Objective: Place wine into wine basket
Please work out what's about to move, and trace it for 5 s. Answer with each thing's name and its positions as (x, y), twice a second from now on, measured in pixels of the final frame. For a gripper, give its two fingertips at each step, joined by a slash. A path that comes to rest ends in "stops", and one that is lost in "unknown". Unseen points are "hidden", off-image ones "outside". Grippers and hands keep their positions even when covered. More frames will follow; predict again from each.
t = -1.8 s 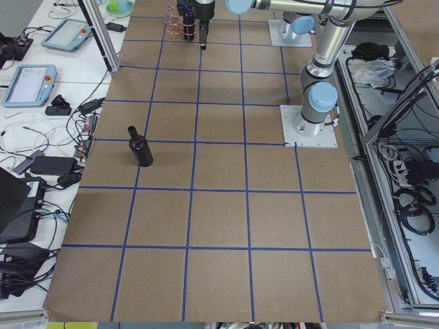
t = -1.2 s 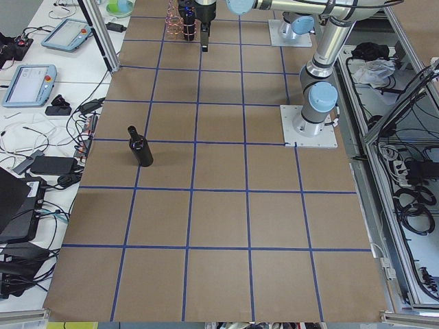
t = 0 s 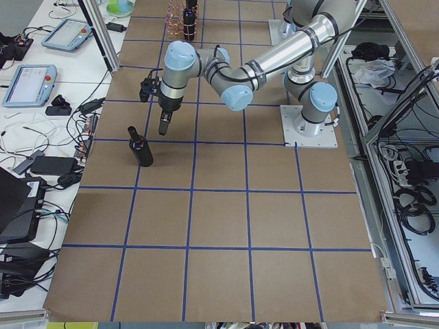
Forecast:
dark wine bottle: (141, 148) (141, 148) (141, 148) (141, 148) (141, 148) (140, 148) (140, 146) (146, 134) (163, 102) (178, 76) (186, 73)
robot's left gripper: (162, 134)/(166, 116) (146, 145)/(152, 127) (139, 142)/(145, 124) (131, 140)/(138, 124) (132, 139)/(136, 127) (132, 137)/(135, 127) (132, 135)/(135, 129) (131, 120)/(134, 113) (148, 81)/(149, 76) (175, 55)/(174, 50) (189, 49)/(187, 44)

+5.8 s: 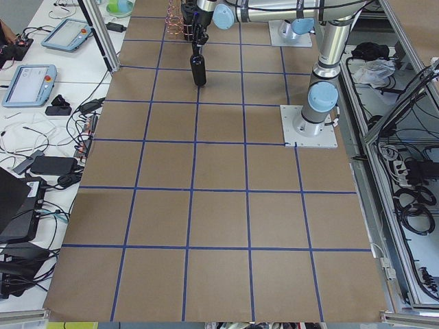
robot's left gripper: (196, 50)/(194, 46) (196, 52)/(194, 48) (197, 54)/(193, 47) (197, 52)/(192, 42) (189, 46)/(186, 34) (194, 57)/(193, 42) (200, 61)/(201, 47) (204, 65)/(206, 50) (204, 61)/(207, 46) (203, 66)/(207, 50) (205, 71)/(209, 56)
robot's right gripper: outside outside outside outside outside (201, 0)/outside (198, 20)/(199, 10) (200, 32)/(201, 22) (198, 43)/(200, 33) (199, 49)/(201, 40) (200, 57)/(201, 48)

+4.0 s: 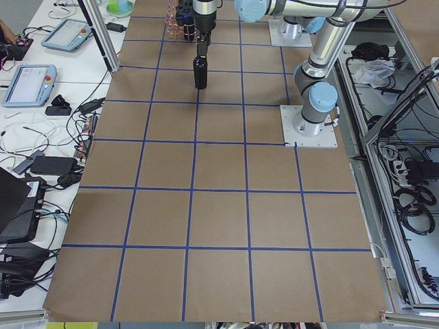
dark wine bottle: (200, 70) (200, 70) (200, 70) (200, 70) (200, 70) (200, 70) (200, 70) (200, 71) (200, 71) (198, 62) (196, 54)
robot's left gripper: (204, 61)/(207, 46) (203, 66)/(207, 50) (205, 71)/(209, 56) stops
robot's right gripper: (198, 43)/(200, 33) (199, 49)/(201, 40) (200, 57)/(201, 48) (201, 59)/(203, 50) (201, 59)/(202, 52) (200, 60)/(201, 53) (200, 59)/(201, 54) (201, 58)/(201, 54) (200, 55)/(201, 52) (201, 55)/(201, 51) (197, 44)/(197, 41)

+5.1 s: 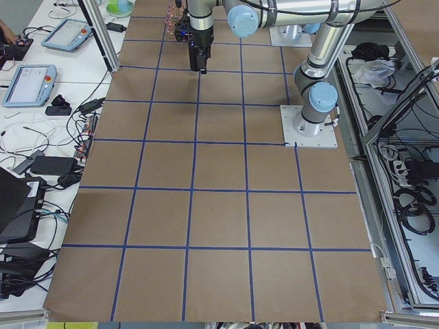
dark wine bottle: (195, 52) hidden hidden hidden hidden hidden (189, 4) (189, 6) (189, 8) stops
robot's right gripper: (196, 38)/(195, 34) (194, 4)/outside outside outside outside outside outside outside outside outside outside

